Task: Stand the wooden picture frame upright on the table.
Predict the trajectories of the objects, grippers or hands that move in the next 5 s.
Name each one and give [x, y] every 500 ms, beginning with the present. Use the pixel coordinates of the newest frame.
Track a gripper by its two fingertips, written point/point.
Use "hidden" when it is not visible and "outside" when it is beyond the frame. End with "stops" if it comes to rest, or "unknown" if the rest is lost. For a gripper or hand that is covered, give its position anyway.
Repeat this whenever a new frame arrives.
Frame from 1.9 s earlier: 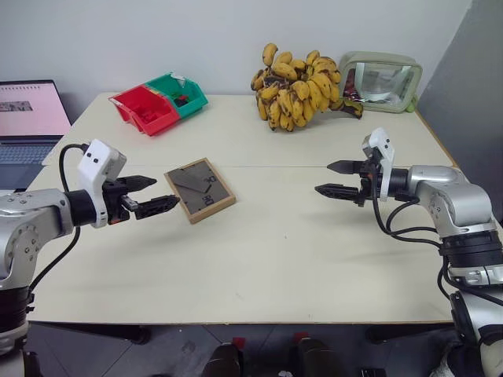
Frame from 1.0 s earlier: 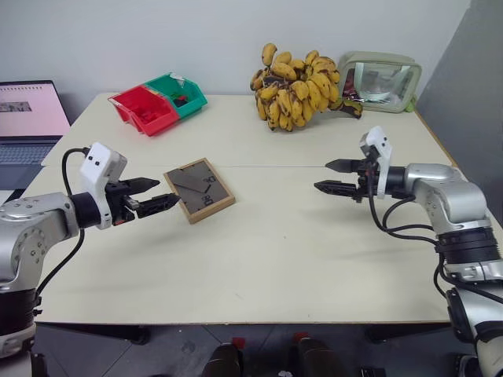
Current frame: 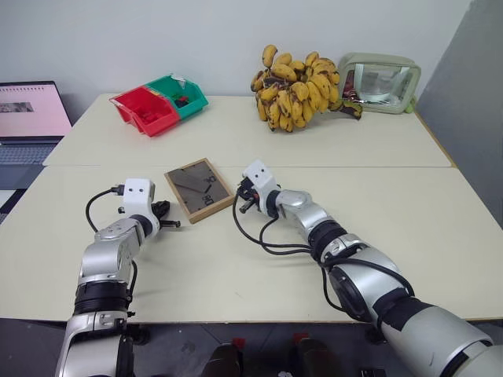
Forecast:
wooden picture frame: [200, 190] [204, 189] [207, 188] [214, 187] [231, 194] [255, 201] [258, 203] [260, 201] [265, 213] [268, 230] [269, 235]
left gripper: [170, 204]/[167, 202] [177, 203]/[174, 201] [184, 202]/[181, 200] [192, 200]/[190, 198] [208, 208]/[206, 206] [238, 228]/[236, 225] [238, 240]/[236, 237] [235, 206]/[233, 204] [236, 212]/[235, 209] [241, 224]/[239, 222] [226, 234]/[224, 231]
right gripper: [238, 191]/[241, 187] [238, 191]/[240, 188] [237, 192]/[239, 189] [241, 194]/[244, 190] [258, 206]/[260, 203] [276, 226]/[277, 224] [304, 222]/[306, 220] [289, 200]/[290, 198] [285, 204]/[287, 201] [293, 224]/[295, 222] [317, 221]/[318, 219]

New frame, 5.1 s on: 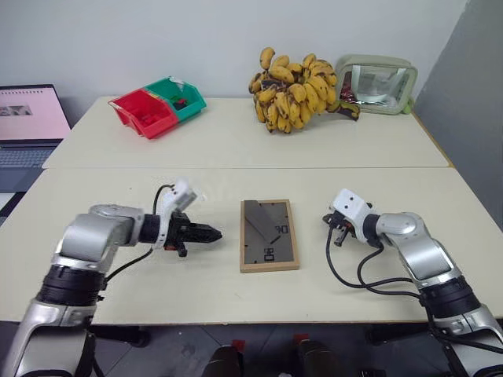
wooden picture frame: [270, 236] [270, 236] [263, 236] [262, 210] [260, 184] [255, 153] [257, 158] [262, 161] [262, 171] [264, 190] [269, 207]
left gripper: [222, 236]/[220, 233] [230, 243]/[226, 251] [251, 247]/[241, 261] [257, 226]/[249, 238] [264, 206]/[257, 215] [268, 181]/[263, 188] [268, 187]/[262, 194] [270, 193]/[264, 200] [268, 202]/[263, 209] [268, 218]/[262, 223] [271, 232]/[265, 235]
right gripper: [322, 219]/[324, 217] [310, 227]/[312, 225] [289, 235]/[291, 232] [292, 207]/[296, 201] [294, 179]/[300, 170] [287, 149]/[297, 137] [252, 152]/[265, 134] [261, 169]/[270, 147] [306, 187]/[318, 159] [312, 182]/[319, 173] [296, 160]/[291, 194]

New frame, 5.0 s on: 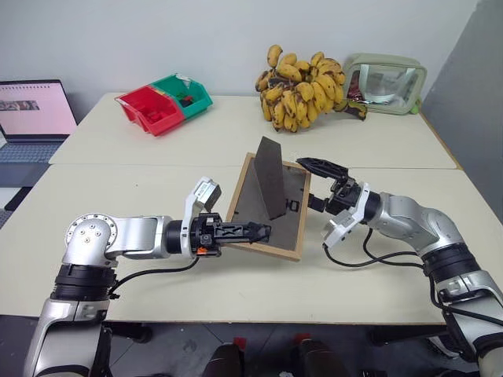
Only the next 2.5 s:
wooden picture frame: [269, 207] [272, 202] [278, 194] [264, 180] [259, 185] [259, 189]
left gripper: [271, 232]/[265, 235] [277, 229]/[270, 232] [273, 203]/[258, 210] [233, 215]/[208, 204] [234, 222]/[206, 204] [233, 221]/[206, 202]
right gripper: [296, 160]/[291, 194] [289, 177]/[292, 193] [299, 174]/[300, 193] [272, 198]/[279, 191] [262, 208]/[271, 202] [273, 224]/[280, 209]

